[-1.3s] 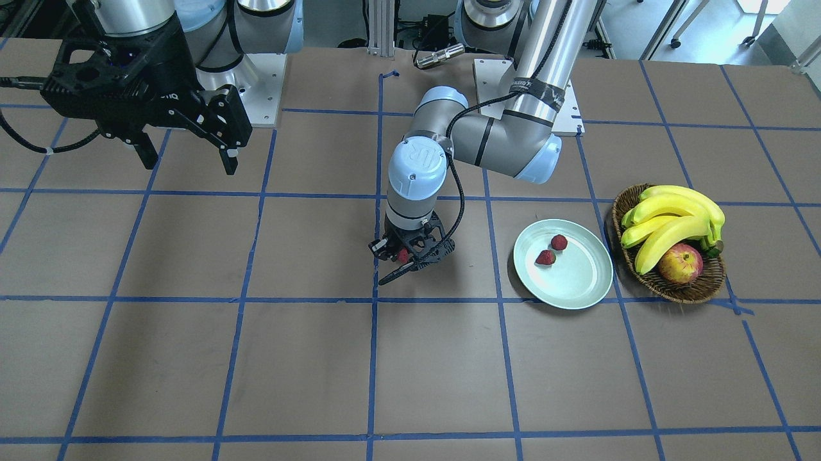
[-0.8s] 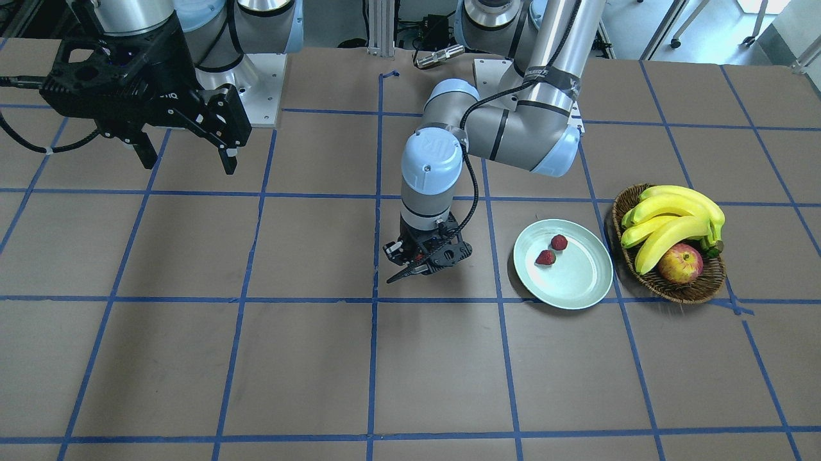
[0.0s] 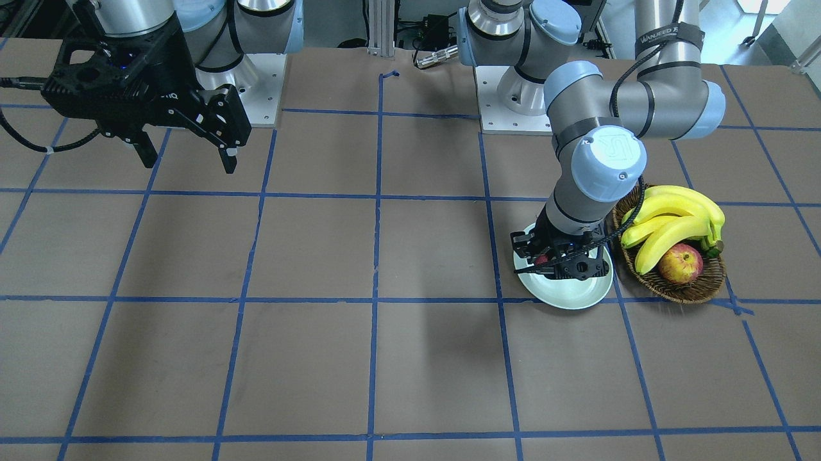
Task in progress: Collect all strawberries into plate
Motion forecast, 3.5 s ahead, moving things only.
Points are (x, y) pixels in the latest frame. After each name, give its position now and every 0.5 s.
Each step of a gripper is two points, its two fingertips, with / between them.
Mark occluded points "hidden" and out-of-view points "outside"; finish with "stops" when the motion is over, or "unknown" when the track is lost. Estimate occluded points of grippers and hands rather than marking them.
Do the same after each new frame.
red strawberry: (544, 260) (566, 259) (573, 265) (570, 263) (564, 258) stops
robot's left gripper: (545, 259)/(529, 261) (571, 257)/(555, 256) (580, 265)/(565, 264) (595, 264)/(557, 263) (590, 219)/(535, 218) (567, 156)/(500, 153) (626, 174)/(553, 173) (638, 170)/(568, 170)

